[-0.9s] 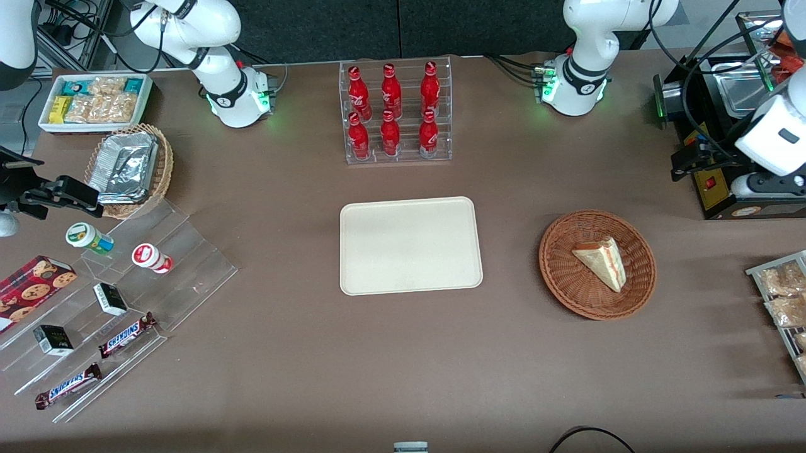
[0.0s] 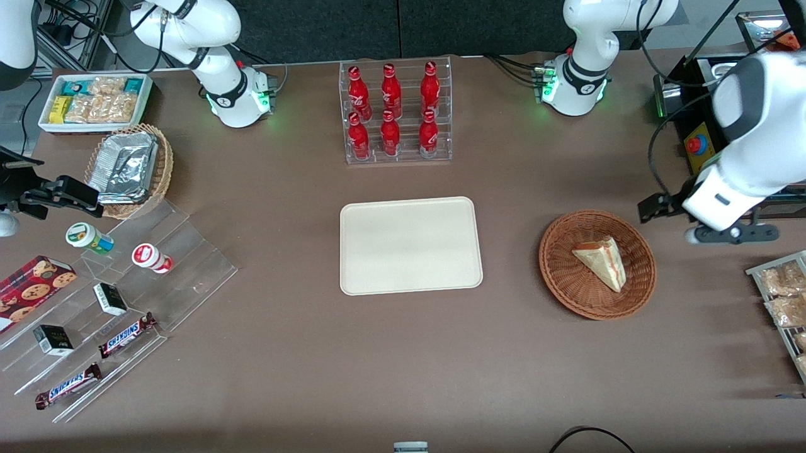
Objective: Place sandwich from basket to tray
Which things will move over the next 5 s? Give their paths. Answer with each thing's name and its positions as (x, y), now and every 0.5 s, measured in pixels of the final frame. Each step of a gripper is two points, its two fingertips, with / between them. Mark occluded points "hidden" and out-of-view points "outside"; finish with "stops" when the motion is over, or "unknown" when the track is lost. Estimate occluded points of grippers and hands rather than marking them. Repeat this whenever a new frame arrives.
triangular sandwich: (602, 262) (602, 262) (602, 262) (602, 262) (602, 262) (598, 260) (581, 257) (533, 255) (488, 252) (443, 250) (407, 248)
gripper: (644, 218)/(688, 217) (621, 242)/(657, 229) (605, 257)/(631, 237) (596, 264)/(620, 242) (591, 261)/(607, 248) (595, 256)/(602, 249) (586, 247)/(592, 243) (517, 236)/(524, 234) (453, 237)/(460, 236) (413, 234)/(420, 233) (404, 234)/(410, 234)

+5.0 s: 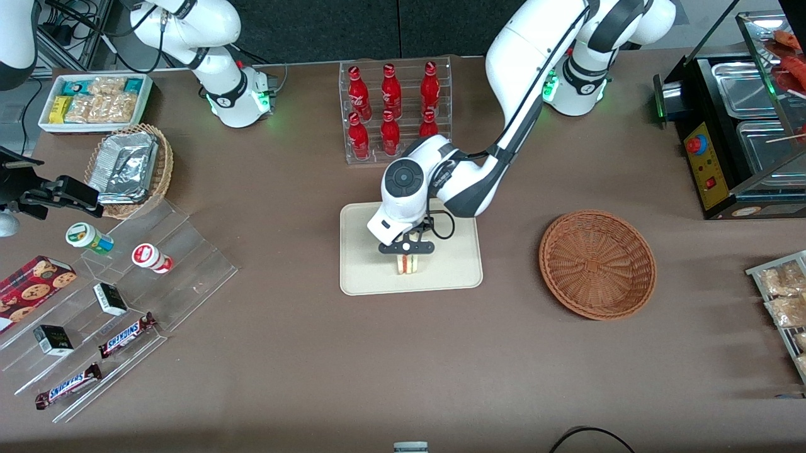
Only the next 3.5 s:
gripper: (405, 234)/(411, 234) (404, 236)/(410, 236) (401, 236)/(413, 236) (390, 235)/(423, 234) (389, 238)/(422, 237) (400, 239)/(435, 238) (456, 251)/(496, 250) (525, 255)/(566, 256)

